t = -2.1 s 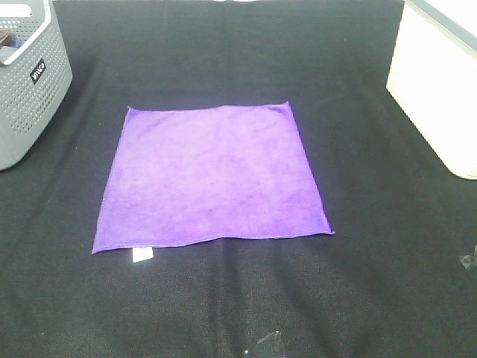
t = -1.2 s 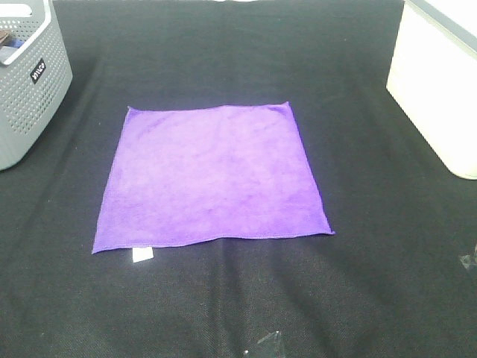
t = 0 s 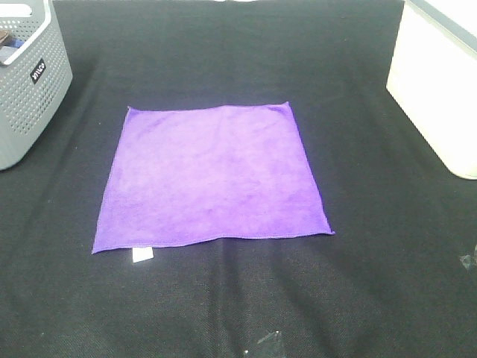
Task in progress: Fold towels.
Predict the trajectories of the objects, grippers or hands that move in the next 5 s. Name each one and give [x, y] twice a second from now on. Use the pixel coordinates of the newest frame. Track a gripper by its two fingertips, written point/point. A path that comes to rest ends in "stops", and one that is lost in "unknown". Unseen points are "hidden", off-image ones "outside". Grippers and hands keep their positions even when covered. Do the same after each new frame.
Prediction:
left gripper: outside outside outside outside outside outside [68, 189]/[15, 216] [82, 201]/[30, 227] [99, 210]/[50, 235] [113, 210]/[66, 233] [151, 219]/[106, 234]
right gripper: outside outside outside outside [414, 179]/[422, 191] [388, 161]/[410, 186] [361, 143]/[397, 181] [347, 157]/[384, 192] [332, 185]/[365, 218] [315, 189]/[346, 219] [288, 209]/[319, 224]

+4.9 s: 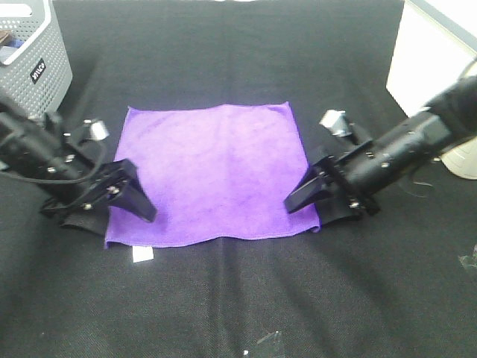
purple towel: [212, 177] [212, 182] [212, 187] [210, 189] [210, 171] [210, 162] [211, 158] stops
left gripper: [154, 218]/[107, 233] [135, 230]/[105, 239] [116, 242]/[103, 244] [104, 235]/[95, 235] [125, 184]/[118, 185] [136, 160]/[129, 162] [144, 146]/[136, 147] [152, 131]/[143, 133] [157, 128]/[129, 131] [149, 134]/[110, 138] [140, 144]/[98, 150]
right gripper: [287, 207]/[319, 223] [297, 223]/[319, 233] [308, 240]/[319, 243] [312, 222]/[322, 224] [304, 157]/[311, 159] [300, 136]/[307, 137] [298, 130]/[306, 131] [296, 123]/[304, 125] [296, 127]/[328, 125] [305, 120]/[346, 122] [317, 110]/[361, 113]

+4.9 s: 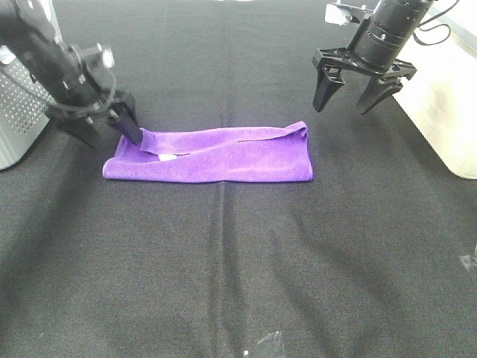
purple towel: [212, 156] [212, 156] [219, 155] [223, 155] [214, 153] [199, 152] [204, 154] [218, 156] stops
left gripper: [139, 142]/[97, 148] [148, 152]/[111, 160] [183, 144]/[149, 149] [173, 156]/[157, 155] [168, 150]/[159, 149] [166, 136]/[159, 135] [192, 135]/[186, 135] [261, 137]/[249, 134] [267, 110]/[239, 102] [187, 41]/[145, 36] outside
right gripper: [317, 110]/[361, 113] [317, 110]/[361, 113] [317, 110]/[361, 113] [317, 109]/[361, 113] outside outside outside [455, 55]/[464, 61] [458, 71]/[467, 84] [469, 78]/[476, 94] outside

